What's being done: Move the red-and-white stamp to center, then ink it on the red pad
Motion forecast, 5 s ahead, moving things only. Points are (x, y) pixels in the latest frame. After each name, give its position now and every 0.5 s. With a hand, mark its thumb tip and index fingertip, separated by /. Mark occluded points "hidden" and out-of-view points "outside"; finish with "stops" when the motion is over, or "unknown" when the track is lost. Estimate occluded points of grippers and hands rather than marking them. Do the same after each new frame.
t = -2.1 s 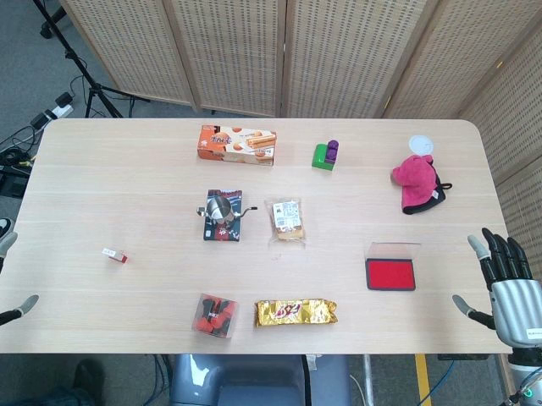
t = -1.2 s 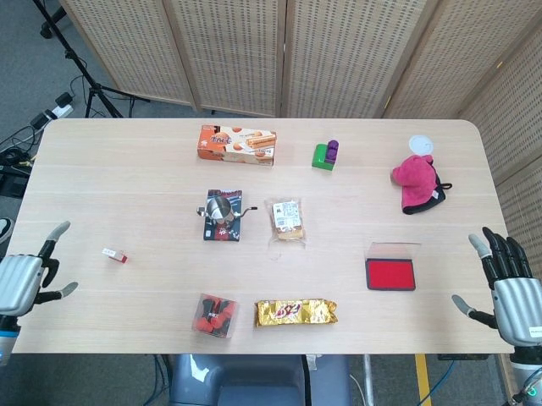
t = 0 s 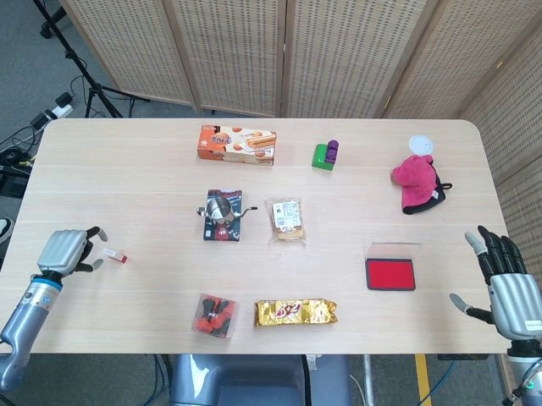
red-and-white stamp: (114, 255) (114, 255) (116, 255) (142, 246) (200, 243) (247, 252) (261, 256) (267, 261) stops
left robot hand: (102, 261)/(106, 239) (109, 258)/(113, 244) (111, 256)/(112, 249) (136, 249)/(137, 241) (195, 245)/(198, 238) (243, 254)/(248, 245) (257, 258)/(264, 249) (264, 263)/(271, 253) (265, 265)/(273, 255) (262, 268)/(274, 251) (256, 268)/(274, 240)
right robot hand: (451, 294)/(467, 233) (451, 293)/(468, 232) (452, 293)/(470, 231) (454, 291)/(472, 230) (459, 287)/(478, 225) (464, 282)/(486, 222) (467, 280)/(491, 220) (470, 279)/(494, 219) stops

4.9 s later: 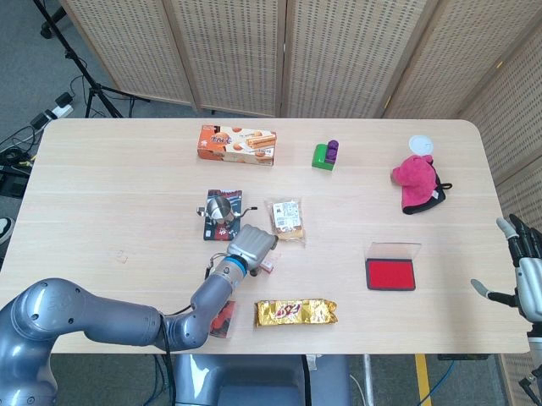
left robot hand: (258, 270)/(274, 249) (248, 259)/(277, 206) (164, 227)/(170, 166) (65, 239)/(45, 173) (50, 243)/(26, 176) (49, 243)/(26, 176) (51, 245)/(31, 178) stops
right robot hand: (472, 280)/(498, 219) (471, 281)/(495, 220) (460, 278)/(479, 218) (422, 269)/(426, 209) (344, 270)/(324, 213) (303, 276)/(280, 227) (285, 278)/(277, 243) (277, 277)/(272, 250) (272, 273)/(268, 252) (267, 271)/(267, 256) (264, 270)/(267, 257)

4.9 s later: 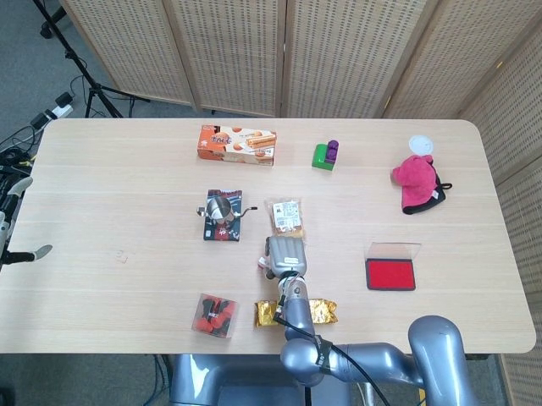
red-and-white stamp: (266, 264) (267, 263) (266, 261) (284, 244) (347, 239) (374, 259) (390, 270) (393, 265) (395, 268) (395, 270) (399, 264)
left robot hand: (51, 246)/(31, 178) (51, 246)/(31, 178) (51, 246)/(32, 178) (52, 247)/(33, 179) (58, 250)/(42, 183) (60, 251)/(45, 184) (62, 251)/(48, 184) stops
right robot hand: (264, 270)/(267, 257) (263, 269)/(266, 258) (263, 266)/(265, 257) (283, 249)/(283, 239) (350, 243)/(348, 233) (377, 262)/(376, 252) (394, 273)/(392, 263) (395, 268)/(395, 259) (398, 271)/(397, 262) (397, 273)/(396, 263) (401, 267)/(401, 257)

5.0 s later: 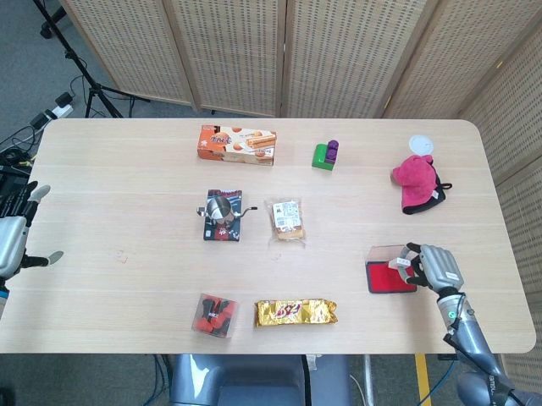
red-and-white stamp: (399, 264) (423, 251) (426, 256) (433, 257) (441, 255) (445, 254) (446, 256) stops
right robot hand: (401, 267)/(401, 257) (427, 255)/(429, 244) (429, 258)/(431, 248) (437, 258)/(439, 248) (444, 257)/(448, 247) (448, 256)/(452, 246) (449, 257)/(453, 247) (449, 258)/(454, 248) (450, 260)/(453, 250) (449, 262)/(453, 251) (448, 264)/(451, 250)

